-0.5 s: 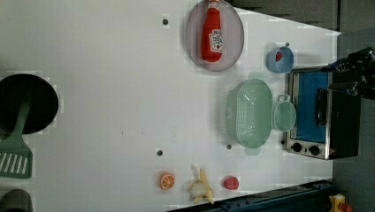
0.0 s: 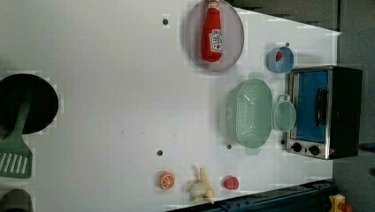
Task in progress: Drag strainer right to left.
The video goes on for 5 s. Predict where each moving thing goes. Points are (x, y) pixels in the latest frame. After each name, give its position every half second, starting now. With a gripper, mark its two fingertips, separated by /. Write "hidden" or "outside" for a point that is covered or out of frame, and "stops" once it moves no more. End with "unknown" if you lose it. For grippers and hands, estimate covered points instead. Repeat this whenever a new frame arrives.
green strainer: (248, 114) (248, 114) (248, 114) (248, 114) (247, 113) (245, 112) (242, 111) (224, 111) (207, 112) (196, 112) (180, 111)
robot gripper: outside outside outside (253, 98)/(259, 123) (237, 101)/(236, 129) (233, 101)/(232, 127) (230, 100)/(229, 126) (209, 101)/(211, 128) (188, 103)/(190, 130) (177, 102)/(180, 131) (161, 100)/(164, 131)

